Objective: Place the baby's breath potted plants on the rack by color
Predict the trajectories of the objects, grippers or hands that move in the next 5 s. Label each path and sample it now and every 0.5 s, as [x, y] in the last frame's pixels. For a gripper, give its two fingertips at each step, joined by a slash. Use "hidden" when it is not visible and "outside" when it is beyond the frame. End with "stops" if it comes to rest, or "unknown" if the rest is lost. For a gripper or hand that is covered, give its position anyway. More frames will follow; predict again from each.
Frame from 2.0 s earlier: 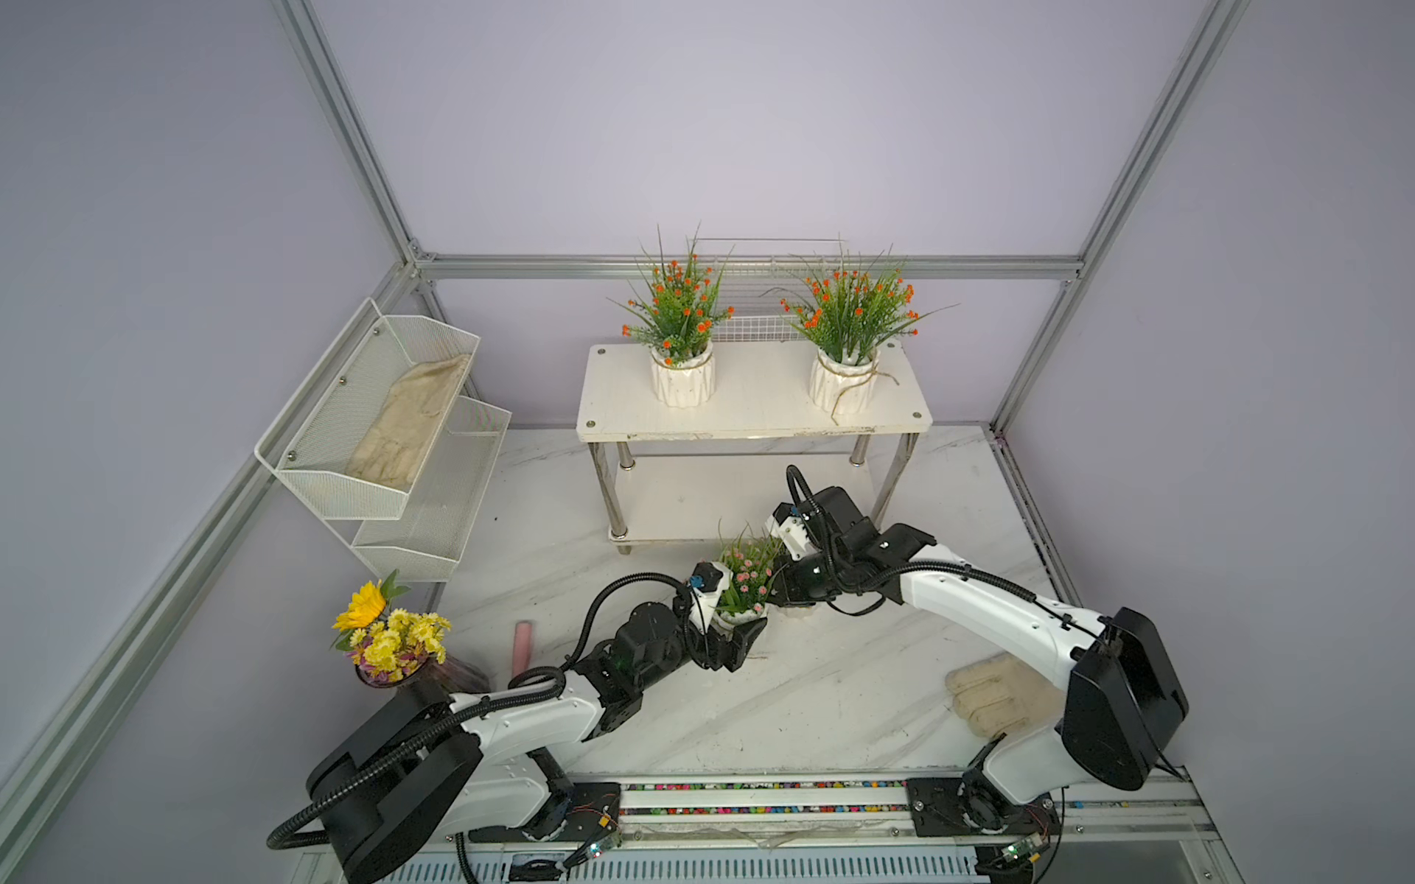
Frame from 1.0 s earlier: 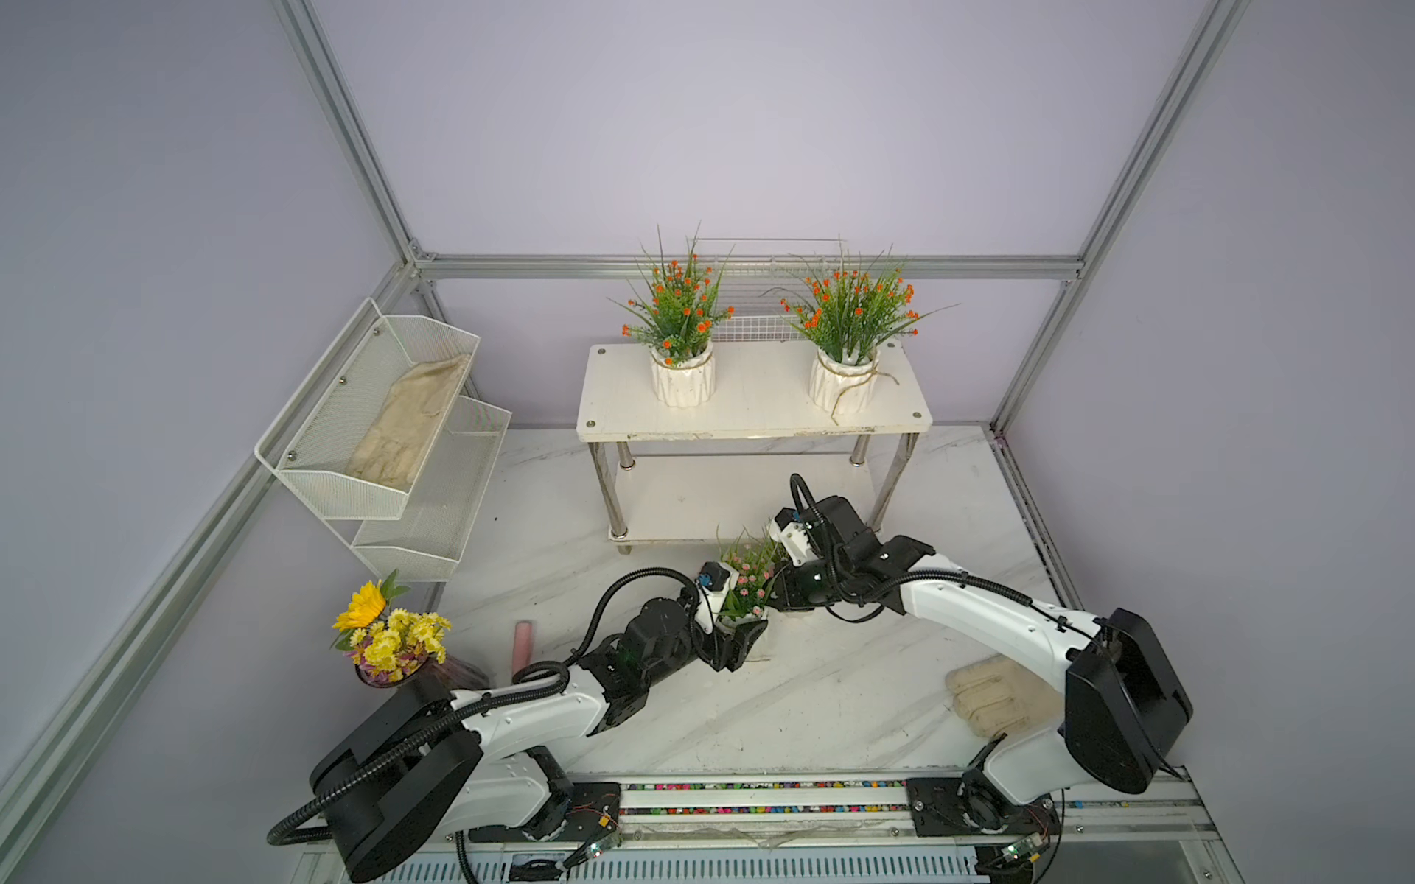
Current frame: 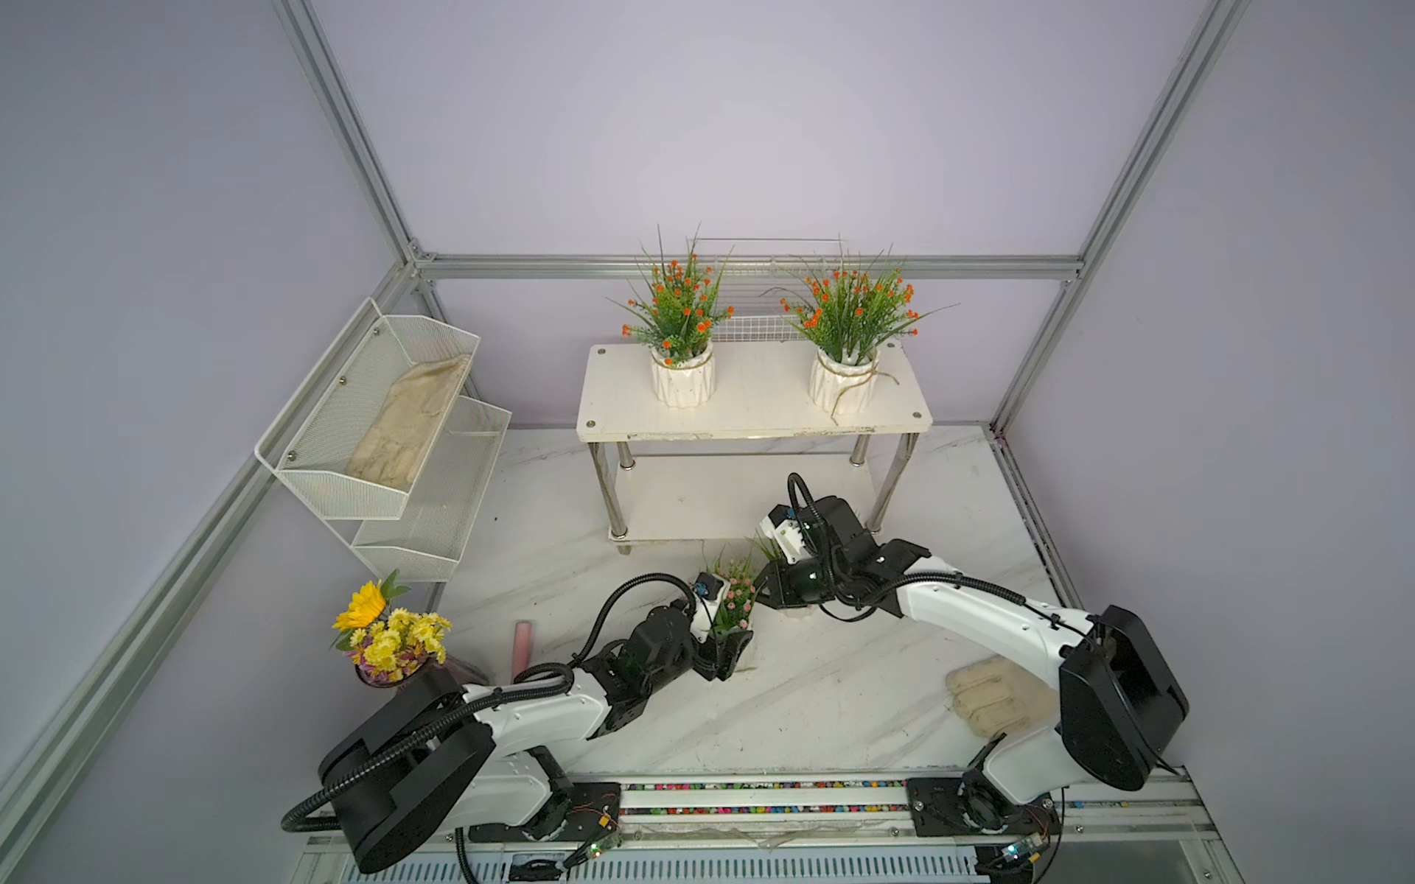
pink baby's breath potted plant: [732, 601] [714, 609] [706, 587] [703, 552] [701, 517] [697, 495] [698, 481] [698, 475] stops
robot's left gripper: [711, 607]/[748, 633] [689, 605]/[729, 628] [686, 573]/[730, 592] [680, 546]/[725, 562] [668, 517]/[713, 530] [667, 494]/[710, 503] [668, 474]/[711, 481] [667, 468]/[715, 477] [665, 467]/[716, 477] [671, 507]/[723, 515] [699, 558]/[735, 561]
robot's right gripper: [746, 594]/[753, 594] [751, 556]/[759, 556] [773, 552]/[782, 551] [787, 555]/[797, 554] [791, 567]/[801, 566] [794, 569]/[804, 569] [795, 574]/[805, 574] [797, 574]/[811, 574] [800, 572]/[815, 572] stops

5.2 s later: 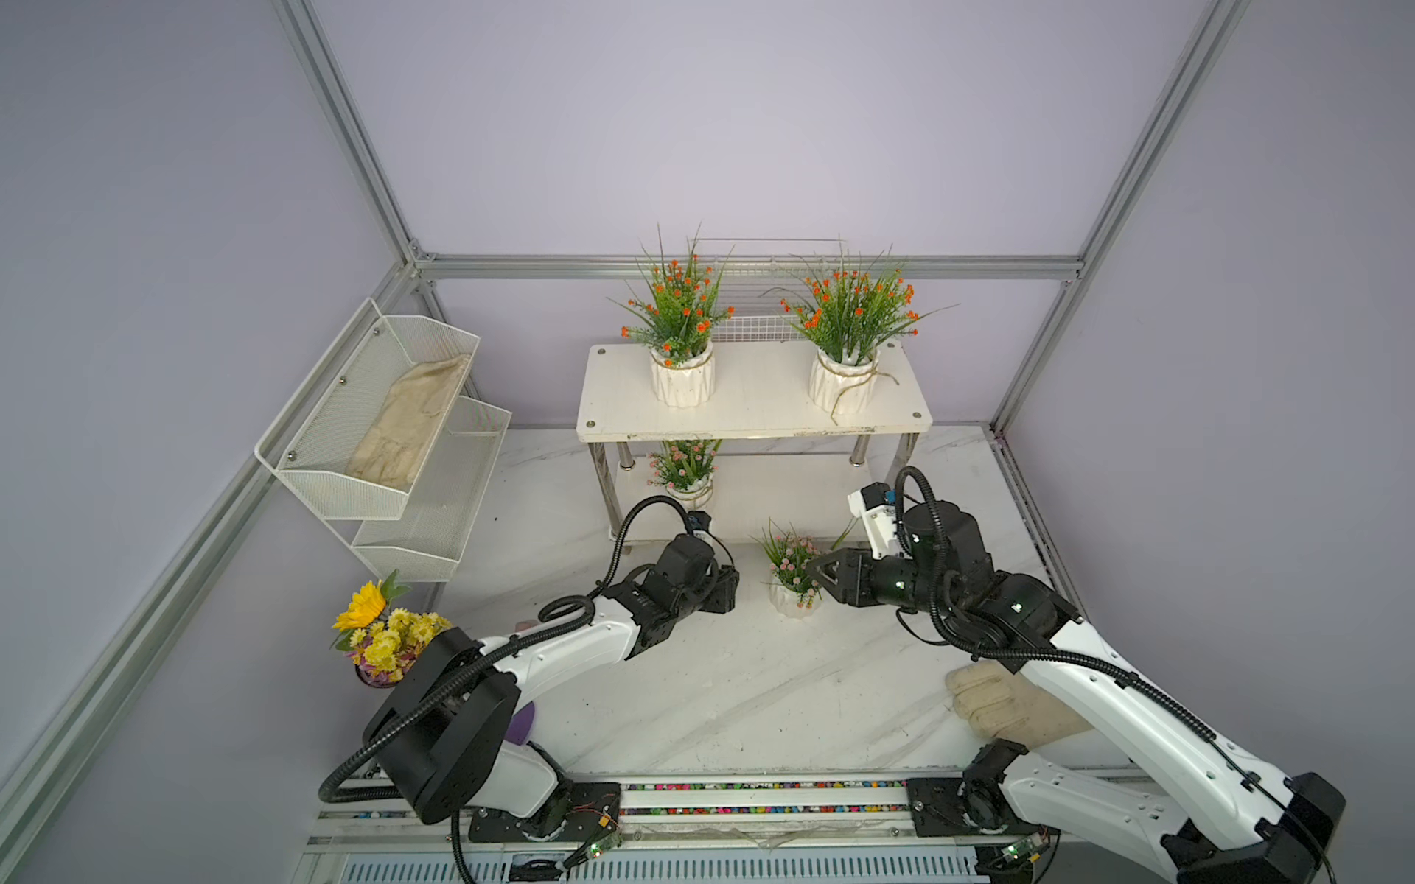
pink baby's breath potted plant: [794, 577] [794, 577] [797, 577] [801, 577] [802, 579] [804, 582] [800, 586] [787, 592] [768, 590] stops
robot's left gripper: [706, 574]/[738, 578] [743, 577]/[768, 581] [757, 571]/[779, 575] [770, 570]/[786, 573] [778, 569]/[792, 573] [782, 569]/[793, 573] [780, 568]/[785, 570] [769, 571]/[773, 573] [753, 572]/[757, 574] stops
robot's right gripper: [807, 567]/[822, 567] [816, 570]/[831, 570] [822, 569]/[836, 569] [827, 570]/[842, 570] [828, 574]/[844, 573] [829, 576]/[845, 576] [832, 579]/[852, 579] [839, 595]/[871, 593] [833, 608]/[865, 607] [827, 611]/[859, 610] [822, 613]/[856, 610]

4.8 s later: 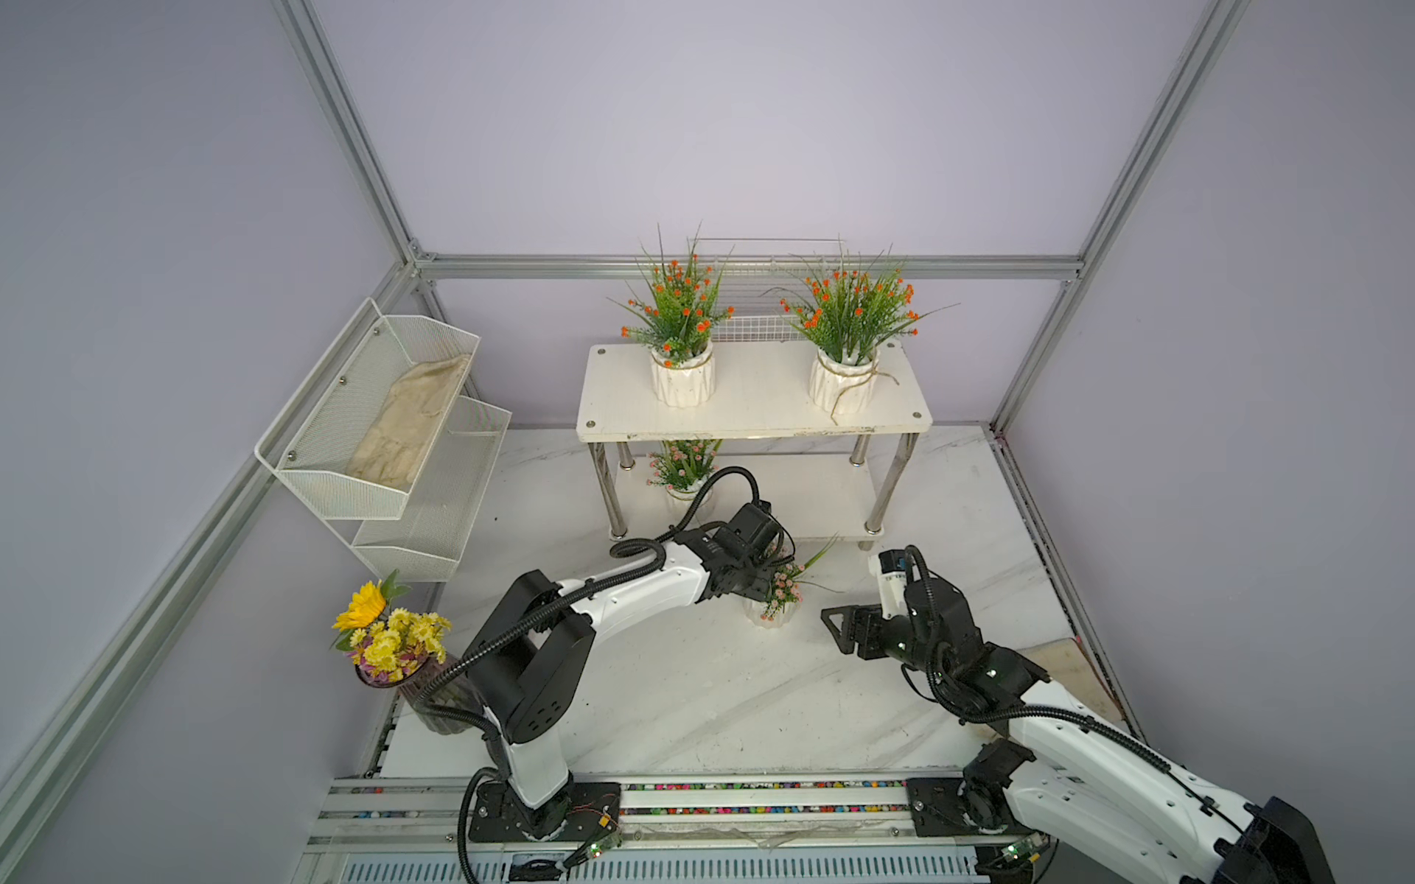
robot's right gripper: [823, 614]/[857, 611] [806, 627]/[840, 619] [777, 639]/[815, 623] [756, 629]/[794, 608] [747, 635]/[786, 611] [745, 623]/[786, 601] [743, 617]/[783, 596] stops

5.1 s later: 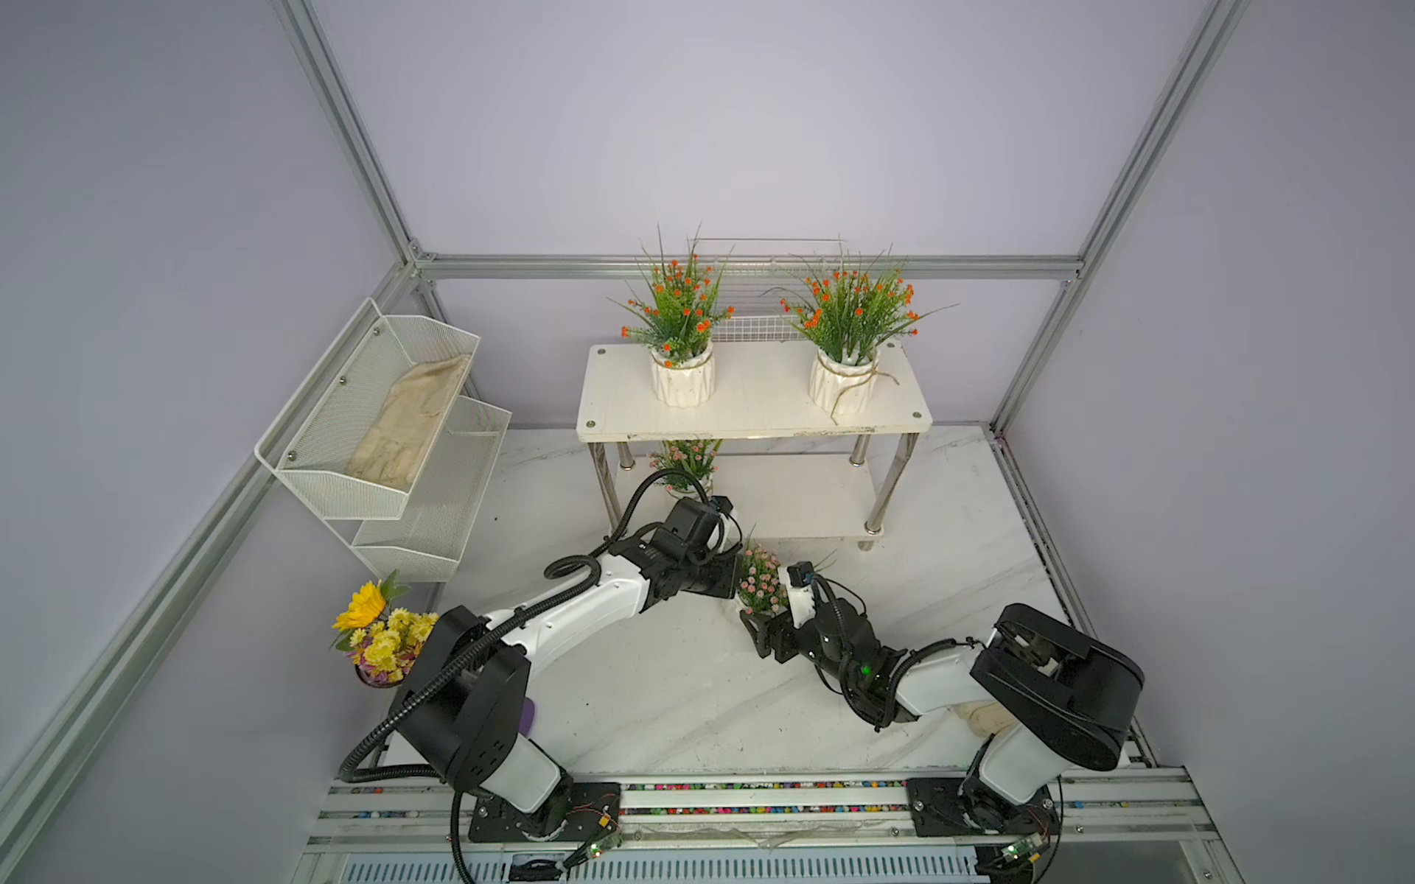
robot's left gripper: [739, 578]/[742, 579] [751, 584]/[753, 584] [709, 576]/[733, 579] [697, 587]/[726, 589] [699, 587]/[724, 588] [706, 581]/[729, 581] [721, 573]/[739, 574] stops

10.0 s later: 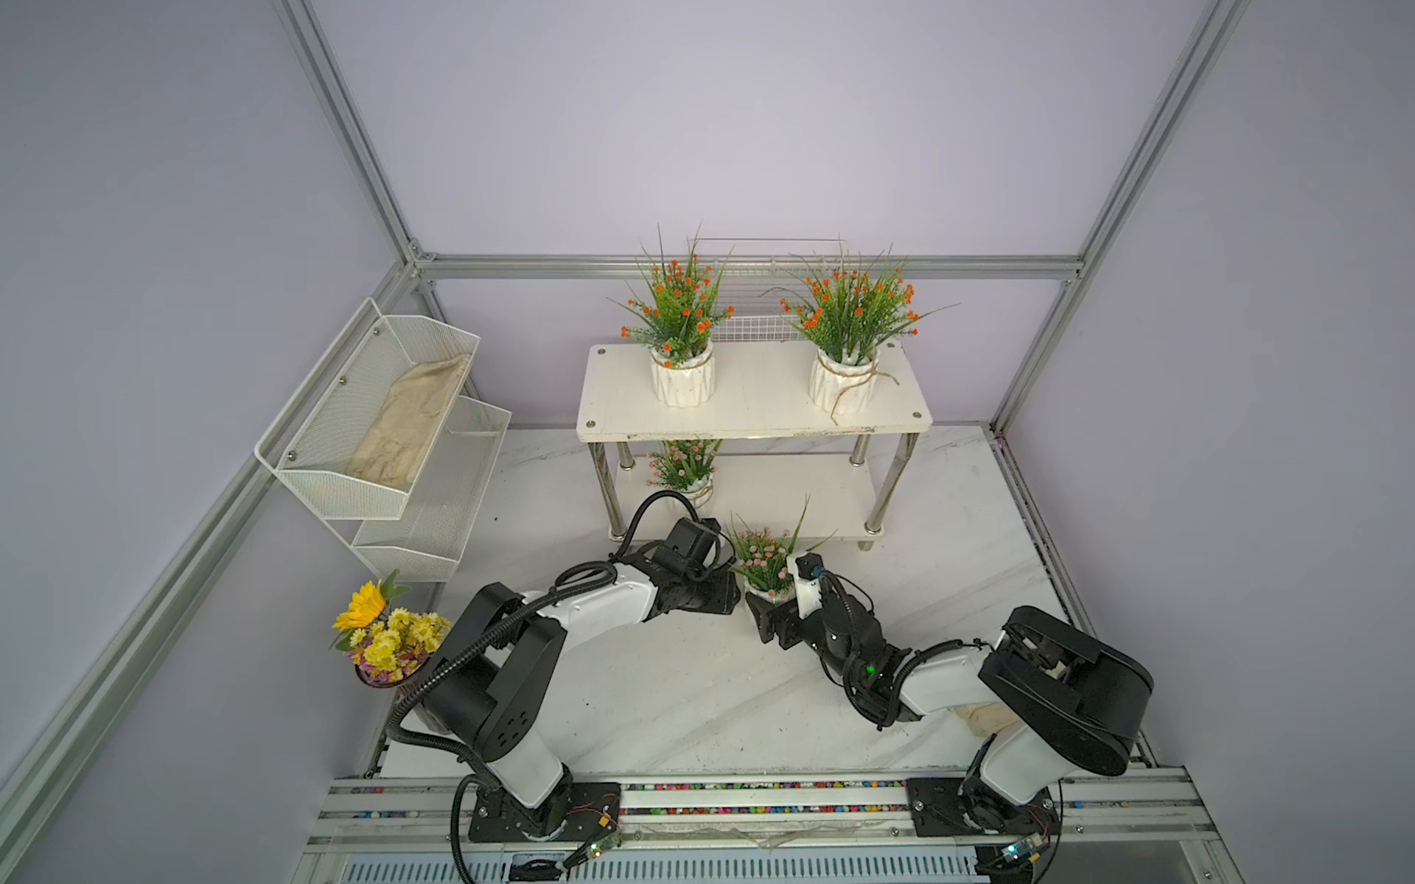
pink baby's breath potted plant: [767, 572] [769, 550] [779, 514] [792, 486] stops
robot's left gripper: [715, 595]/[739, 596] [703, 604]/[728, 606] [700, 607]/[724, 608] [696, 608]/[720, 609] [693, 608]/[718, 609] [690, 604]/[717, 605] [681, 600]/[714, 601] [651, 585]/[694, 586] [593, 571]/[655, 570] [513, 547]/[575, 534] [525, 552]/[581, 543]
robot's right gripper: [748, 596]/[790, 575] [751, 574]/[794, 554] [762, 534]/[806, 518] [773, 500]/[815, 490] [782, 486]/[823, 479] [782, 487]/[824, 478] [781, 483]/[827, 472] [806, 524]/[853, 520] [850, 533]/[904, 540] [908, 529]/[967, 542] [911, 526]/[965, 536]

